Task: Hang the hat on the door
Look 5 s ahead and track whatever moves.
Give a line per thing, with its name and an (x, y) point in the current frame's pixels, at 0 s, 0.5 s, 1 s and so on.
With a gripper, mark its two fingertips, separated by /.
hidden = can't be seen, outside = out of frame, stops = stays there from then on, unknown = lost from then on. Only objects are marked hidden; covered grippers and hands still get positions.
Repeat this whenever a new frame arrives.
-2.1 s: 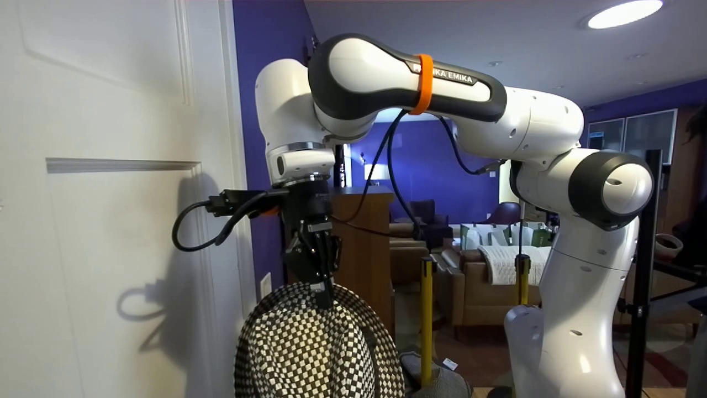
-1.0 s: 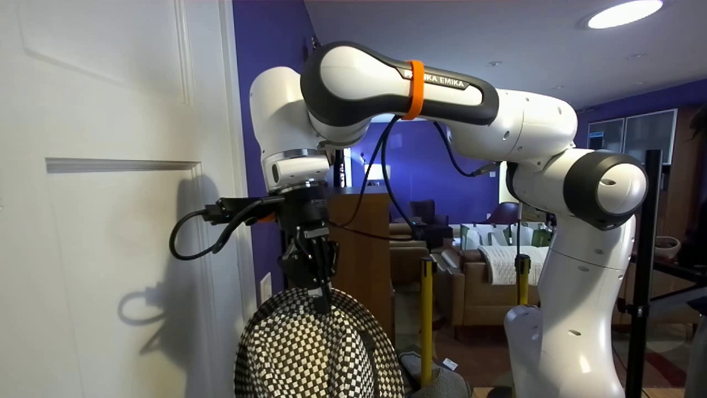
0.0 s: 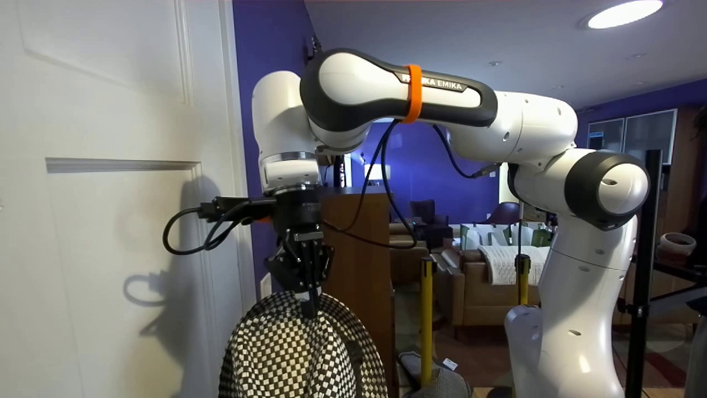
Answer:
black-and-white checkered hat: (302, 371) (260, 381) (219, 390) (215, 391) (195, 394) (187, 396) (218, 396) hidden hidden hidden hidden
gripper: (311, 316)/(313, 315) (288, 330)/(290, 329) (246, 381)/(248, 381) (244, 385)/(246, 385) outside outside outside outside outside outside outside

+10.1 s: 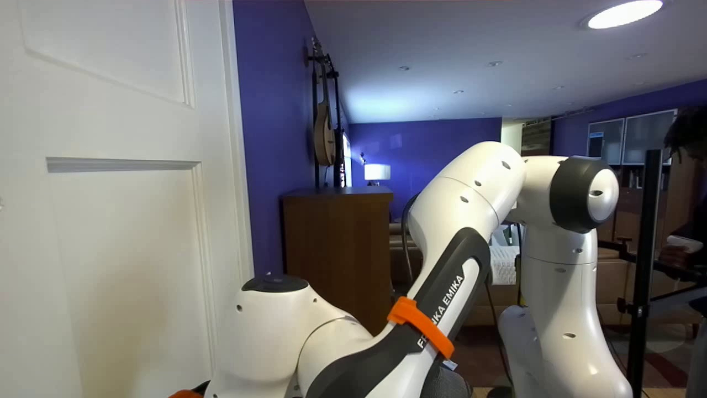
gripper: outside outside outside outside outside outside outside outside outside outside outside/(290, 391)

